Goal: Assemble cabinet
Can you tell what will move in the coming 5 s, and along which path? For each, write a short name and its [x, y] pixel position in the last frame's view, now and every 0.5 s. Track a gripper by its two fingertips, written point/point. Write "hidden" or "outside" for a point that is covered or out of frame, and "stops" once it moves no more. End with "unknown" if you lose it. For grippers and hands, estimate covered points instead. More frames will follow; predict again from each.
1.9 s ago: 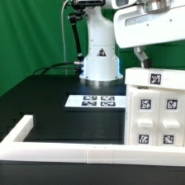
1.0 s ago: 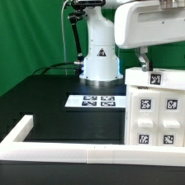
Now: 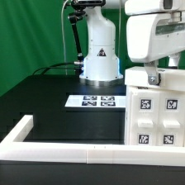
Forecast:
white cabinet top: [160, 78] [160, 78] [163, 78] [161, 78] [160, 78] [158, 78] [156, 79] stops
gripper: [155, 83]/[172, 76] [156, 82]/[170, 77] [151, 81]/[177, 77] [147, 80]/[177, 78] [146, 78]/[175, 78] [145, 77]/[165, 79] [145, 77]/[163, 79] [144, 66]/[173, 66] [143, 66]/[178, 65] [144, 67]/outside [143, 67]/[182, 65]

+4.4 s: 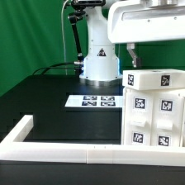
white cabinet top: [156, 79] [156, 79] [156, 79] [156, 79] [156, 79] [155, 79] [155, 79] [153, 79] [151, 80] [153, 80] [154, 80]
white cabinet body with doors: [153, 117] [153, 117] [153, 117] [153, 117] [153, 117] [153, 117] [152, 117] [151, 118] [150, 118] [150, 118] [151, 117]
gripper: [142, 66]/outside [143, 67]/[183, 65] [149, 68]/[172, 65] [153, 69]/[163, 66] [162, 71]/[152, 68] [162, 76]/[146, 71] [157, 80]/[147, 76] [148, 80]/[146, 76] [139, 79]/[153, 77] [137, 79]/[159, 78] [136, 78]/[165, 78]

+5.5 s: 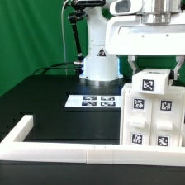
gripper: [140, 78]/[169, 79] [144, 78]/[171, 79] [141, 73]/[179, 75] [141, 67]/[181, 68] [139, 68]/[180, 68] [141, 69]/[175, 68] [149, 70]/[157, 67] [155, 70]/[146, 67] [165, 72]/[136, 67] [170, 79]/[136, 72] [165, 82]/[138, 75]

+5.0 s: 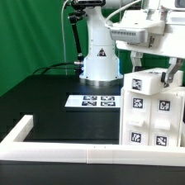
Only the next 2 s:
gripper: [165, 82]/[138, 75] [158, 81]/[140, 76] [153, 79]/[143, 75] [147, 78]/[149, 74] [141, 77]/[153, 74]

